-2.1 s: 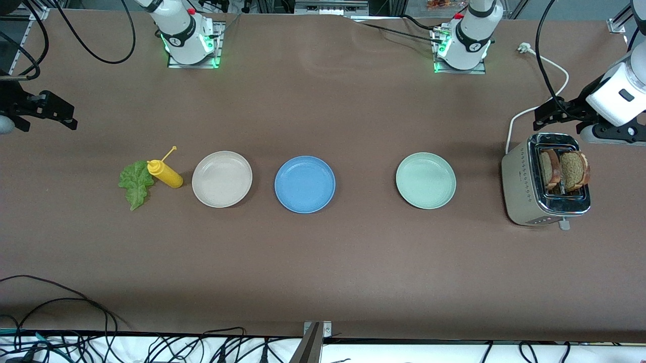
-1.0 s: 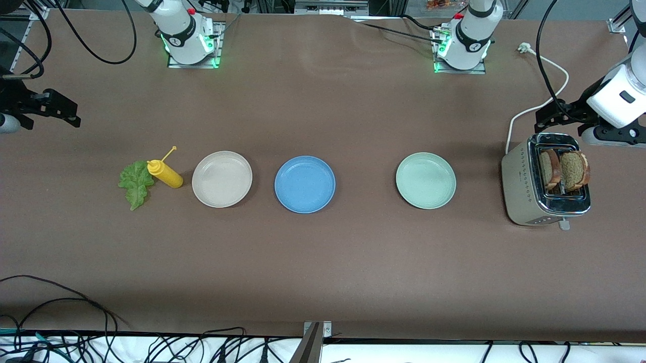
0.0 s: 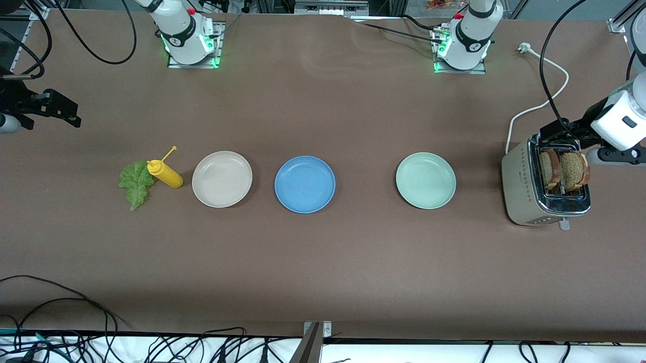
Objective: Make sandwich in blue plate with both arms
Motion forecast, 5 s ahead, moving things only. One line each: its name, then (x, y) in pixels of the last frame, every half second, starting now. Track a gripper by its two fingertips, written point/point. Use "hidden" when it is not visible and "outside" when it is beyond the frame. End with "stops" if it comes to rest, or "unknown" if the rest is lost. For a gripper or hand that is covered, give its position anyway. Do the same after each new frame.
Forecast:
bread slice: (548, 169) (548, 169) (548, 169) (548, 169) (548, 169) (548, 169) (549, 170) (555, 172) (564, 176) (573, 180) (564, 180)
robot's left gripper: (541, 143)/(579, 145) (540, 162)/(578, 164) (544, 177)/(579, 179) (538, 175)/(572, 178) (541, 173)/(573, 176) (544, 174)/(564, 176) (552, 175)/(556, 175) (554, 176)/(557, 176) (568, 183)/(571, 183) (590, 179)/(594, 180) (580, 176)/(583, 176)

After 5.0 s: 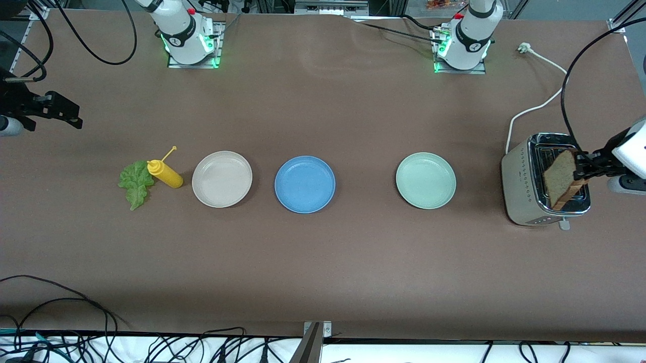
bread slice: (563, 179) (516, 175) (452, 164) (399, 161) (362, 164) (326, 167) (309, 178) (300, 183) (294, 183) stops
robot's left gripper: (576, 176)/(580, 176) (536, 172)/(540, 173) (461, 164)/(464, 165) (407, 161)/(410, 161) (370, 163)/(373, 164) (328, 167)/(331, 168) (317, 181)/(319, 181) (307, 184)/(309, 184) (301, 184)/(303, 184) stops

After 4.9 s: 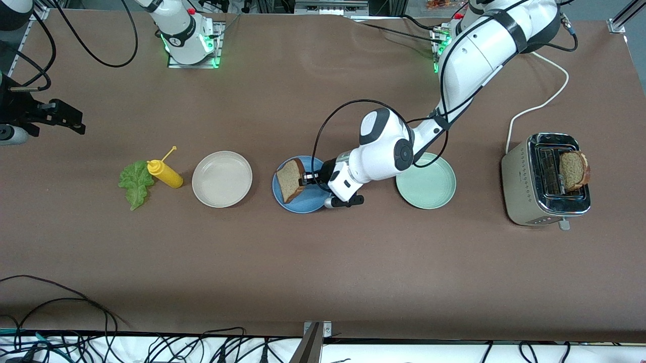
bread slice: (291, 180) (300, 183) (305, 184) stops
green lettuce leaf: (135, 184) (135, 184) (135, 184) (135, 184) (135, 184) (135, 184) (135, 184) (135, 183) (131, 183) (117, 176) (125, 155)
robot's left gripper: (299, 182)/(301, 181) (300, 180)/(315, 182) (316, 177)/(342, 183) (354, 162)/(384, 168) (399, 134)/(436, 137) (465, 125)/(506, 129) (502, 131)/(544, 138) (520, 132)/(562, 139) (525, 136)/(565, 142) (530, 131)/(569, 136) (536, 130)/(576, 135)
robot's right gripper: (39, 133)/(82, 131) (39, 133)/(82, 131) (38, 133)/(80, 131) (40, 138)/(82, 137) (64, 161)/(102, 156) (86, 180)/(117, 173) (101, 193)/(127, 185) (119, 191)/(135, 186) (127, 187)/(129, 186) (115, 177)/(116, 176) (100, 150)/(102, 149)

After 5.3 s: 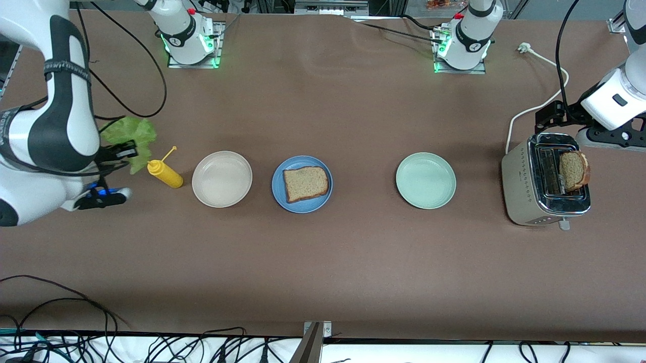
green lettuce leaf: (129, 141) (203, 156) (273, 170) (304, 172) (301, 175) (298, 178) stops
robot's right gripper: (132, 143)/(134, 143) (198, 152)/(200, 152) (275, 177)/(277, 177) (304, 176)/(306, 177) (300, 179)/(302, 180) (282, 186)/(298, 191) (242, 194)/(271, 197) (192, 182)/(225, 178) (149, 167)/(181, 159) (114, 153)/(144, 143) (90, 151)/(116, 135)

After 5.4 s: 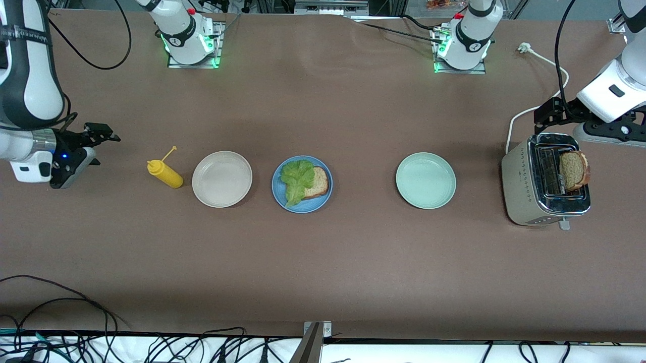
yellow mustard bottle: (166, 173) (166, 173) (166, 173) (166, 173) (166, 172) (161, 171) (151, 171) (171, 167) (196, 165) (215, 164) (235, 162)
robot's right gripper: (98, 161)/(117, 139) (116, 174)/(125, 149) (143, 184)/(146, 158) (161, 181)/(161, 154) (170, 181)/(170, 159) (170, 174)/(170, 169) (157, 175)/(157, 171) (176, 174)/(176, 171) (213, 169)/(214, 167) (239, 169)/(239, 166) (240, 171)/(240, 169)

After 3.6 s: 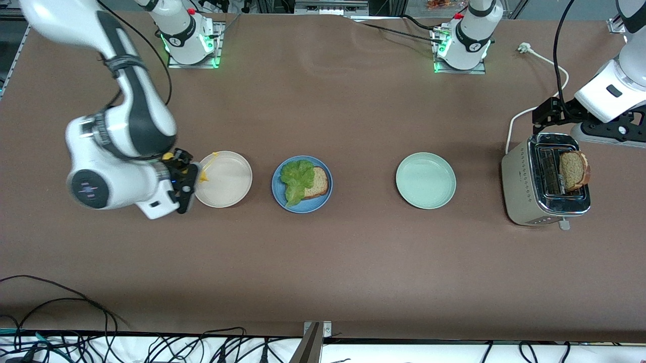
yellow mustard bottle: (182, 165) (201, 164) (221, 163) (237, 163) (244, 165) (247, 166) (232, 167) (204, 169) (184, 171) (173, 172) (164, 173)
robot's right gripper: (188, 172)/(189, 169) (223, 168)/(223, 166) (238, 169)/(239, 167) (242, 171)/(242, 168) (251, 174)/(251, 172) (251, 174)/(251, 172) (240, 175)/(240, 173) (207, 177)/(208, 175) (185, 177)/(187, 175) (173, 171)/(173, 168) (172, 173)/(172, 170)

